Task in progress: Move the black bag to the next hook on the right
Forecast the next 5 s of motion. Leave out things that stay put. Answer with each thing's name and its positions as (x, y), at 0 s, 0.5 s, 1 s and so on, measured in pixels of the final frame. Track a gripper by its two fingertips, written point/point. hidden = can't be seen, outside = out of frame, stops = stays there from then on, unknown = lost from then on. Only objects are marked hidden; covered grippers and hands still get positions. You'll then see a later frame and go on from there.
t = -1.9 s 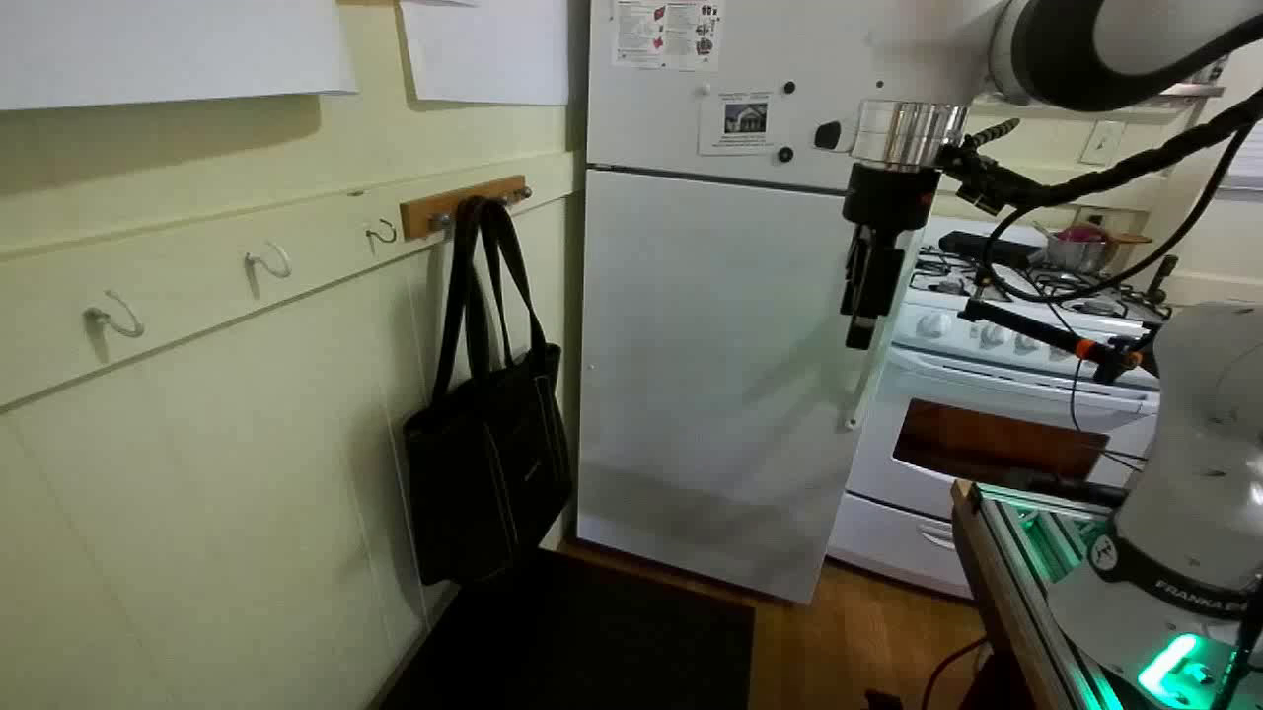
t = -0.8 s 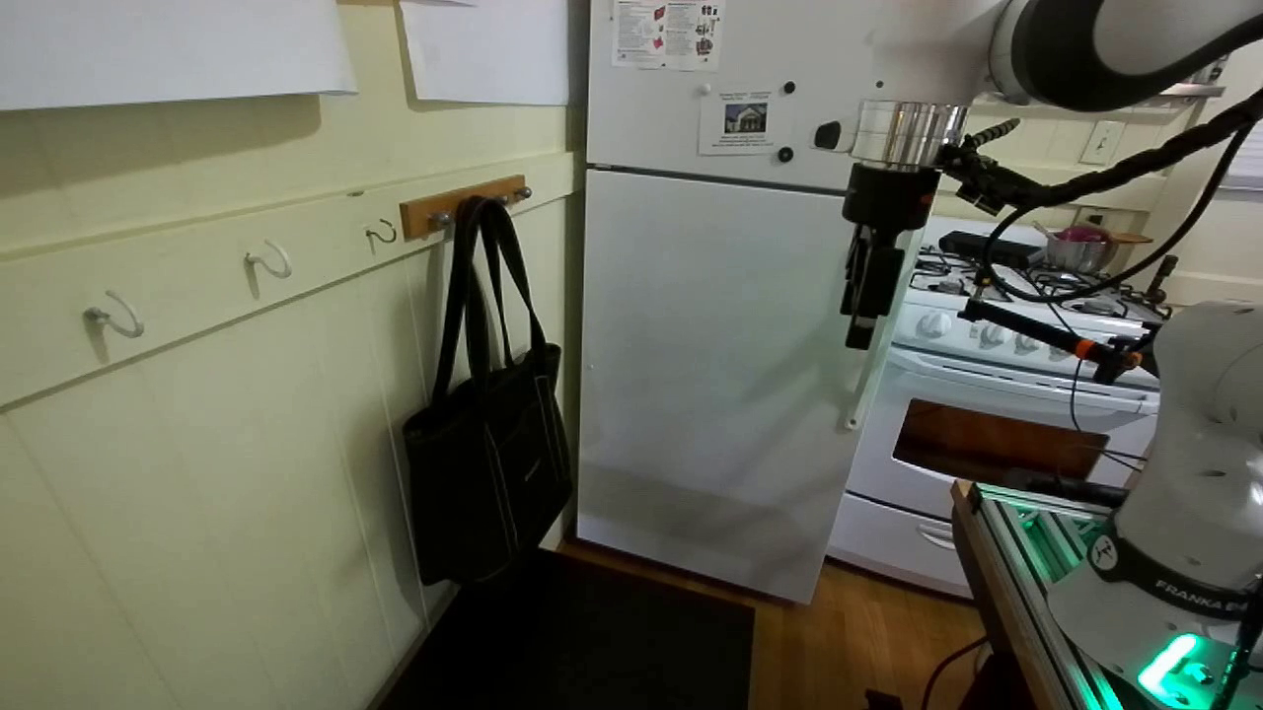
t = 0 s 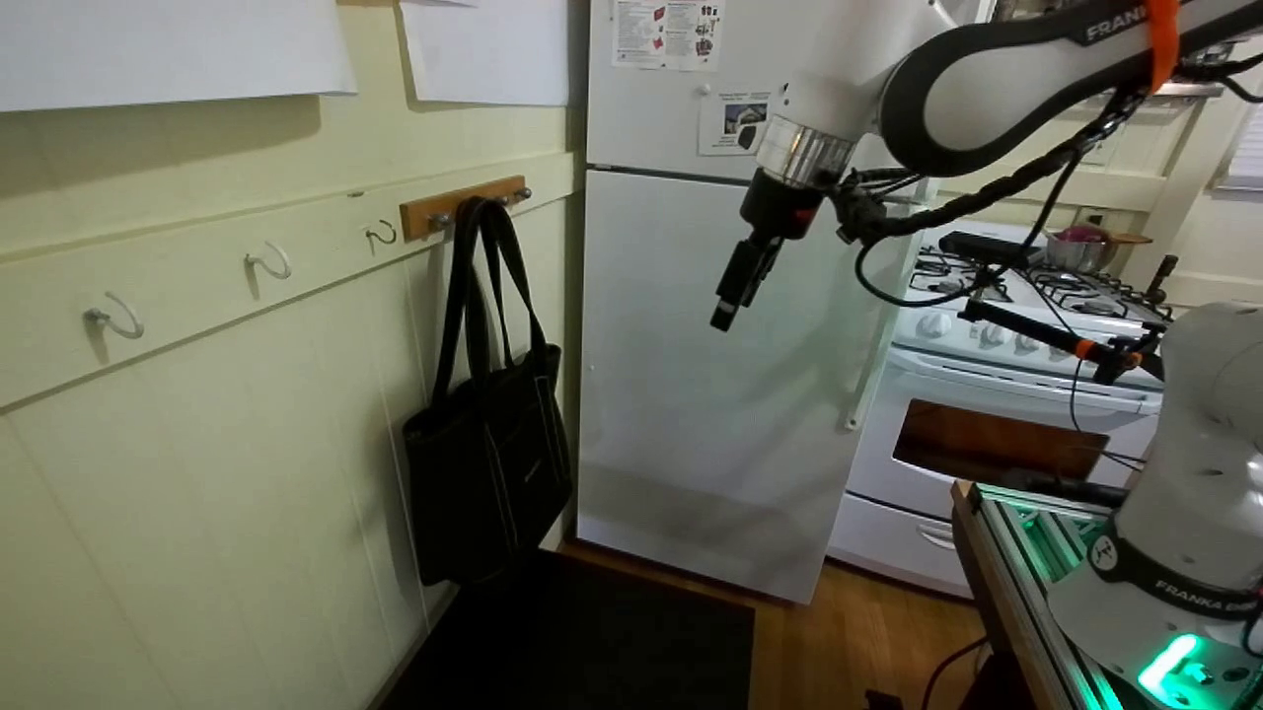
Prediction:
gripper: (742, 304)/(722, 328) (667, 291)/(632, 321) (631, 287)/(592, 318) (631, 283)/(592, 314) (608, 265)/(570, 300) (568, 270)/(529, 307) (542, 265)/(504, 303) (510, 259)/(475, 301) (484, 259)/(450, 302) (479, 262)/(441, 304) (488, 258)/(445, 295)

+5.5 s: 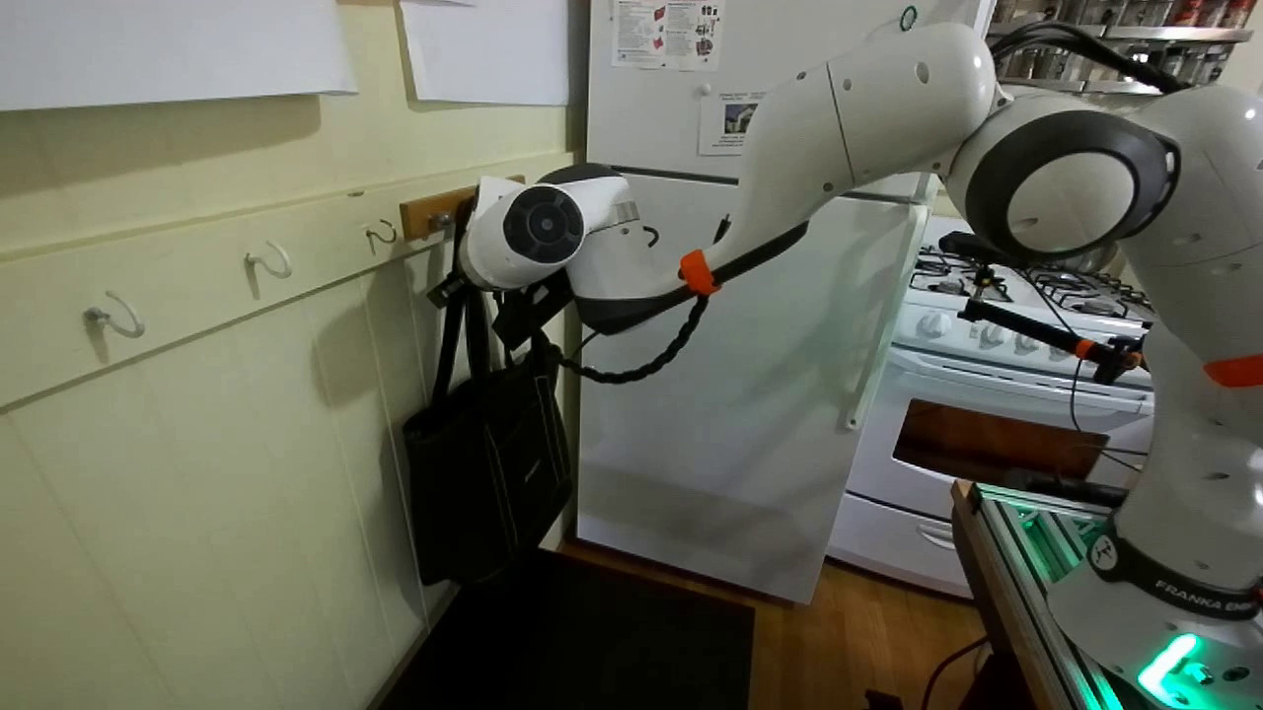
black tote bag: (489, 434) (492, 433) (495, 432) (491, 433) (491, 434) (490, 434) (489, 434) (491, 436) (494, 440) (496, 444) (533, 433)
gripper: (488, 256)/(445, 290) (470, 271)/(452, 285) (464, 277)/(460, 280) (481, 259)/(453, 281) (490, 246)/(444, 277) (483, 250)/(436, 281) (465, 259)/(436, 277) (453, 262)/(450, 265) (458, 254)/(455, 256) (480, 242)/(477, 244) (508, 231)/(505, 233)

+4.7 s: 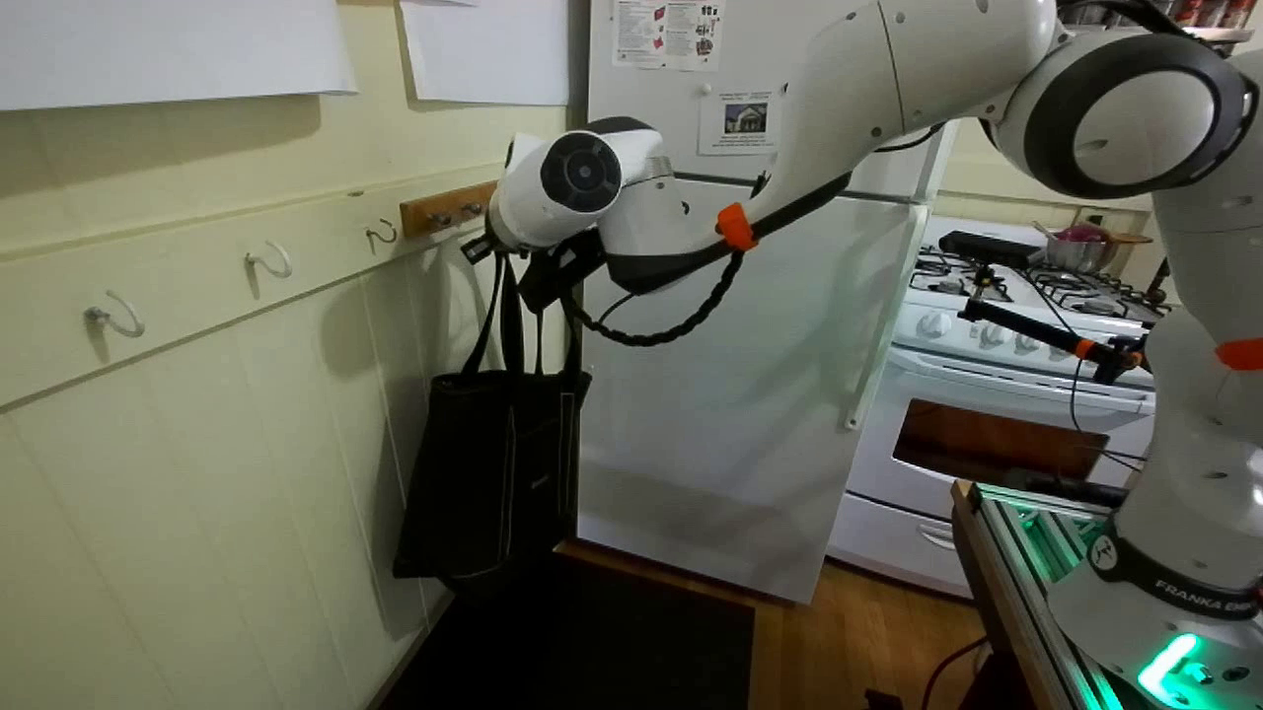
black tote bag: (497, 446) (545, 428) (559, 421) (563, 418) (565, 417) (564, 413) (551, 411) (537, 415) (535, 416) (523, 420) (516, 420)
gripper: (491, 239)/(487, 242) (516, 228)/(513, 231) (532, 228)/(530, 232) (531, 225)/(529, 229) (537, 232)/(536, 235) (538, 223)/(537, 226) (524, 221)/(522, 224) (512, 224)/(511, 227) (503, 232)/(502, 235) (495, 234)/(494, 237) (493, 239)/(492, 242)

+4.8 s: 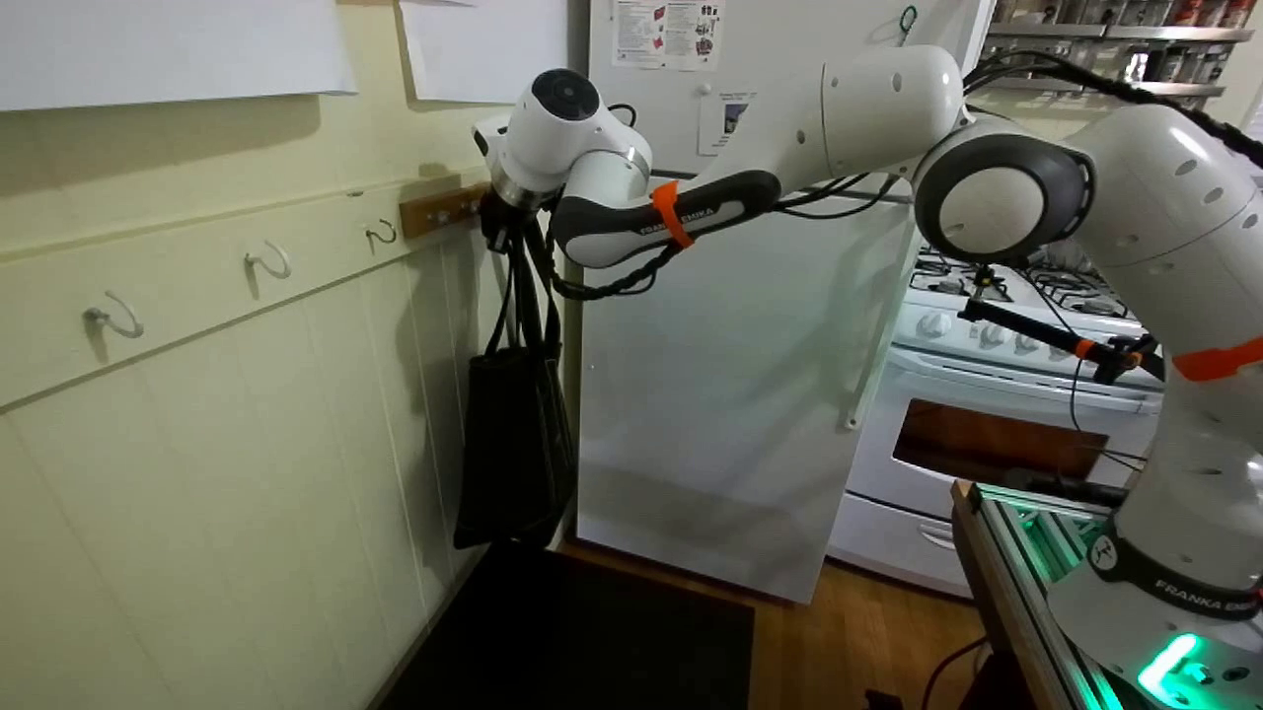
gripper: (494, 237)/(493, 241) (493, 241)/(492, 244) (494, 242)/(491, 260) (497, 242)/(487, 282) (503, 241)/(487, 283) (514, 243)/(495, 283) (518, 251)/(499, 291) (536, 258)/(516, 298) (554, 271)/(532, 309) (578, 252)/(556, 291) (610, 240)/(587, 279)

